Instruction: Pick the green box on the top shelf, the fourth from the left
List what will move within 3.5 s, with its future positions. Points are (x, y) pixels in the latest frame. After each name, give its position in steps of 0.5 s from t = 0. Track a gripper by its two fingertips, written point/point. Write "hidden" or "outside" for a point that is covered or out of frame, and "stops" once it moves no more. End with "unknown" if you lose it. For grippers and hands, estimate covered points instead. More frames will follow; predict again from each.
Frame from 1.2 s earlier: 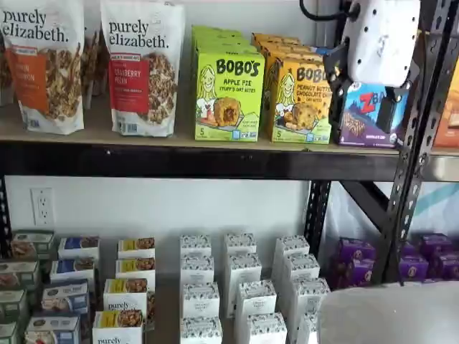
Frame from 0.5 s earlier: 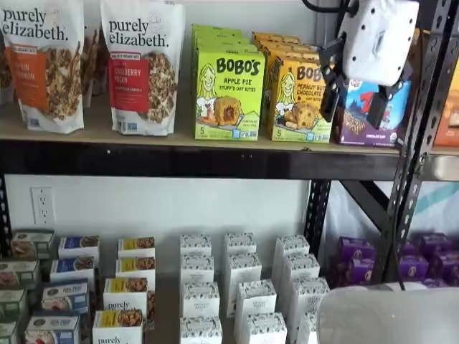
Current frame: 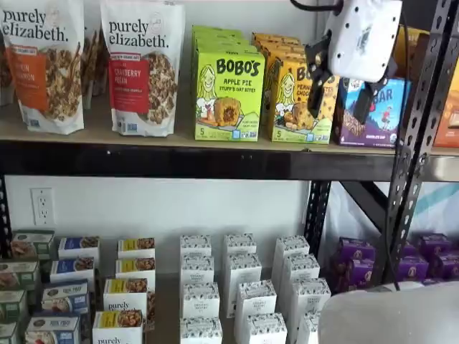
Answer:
white gripper with black fingers: (313, 116)/(360, 123) (298, 109)/(344, 116) (283, 98)/(328, 106) (270, 88)/(314, 96) (257, 78)/(301, 87) (248, 74)/(290, 82) (238, 70)/(280, 78) (232, 67)/(273, 75)

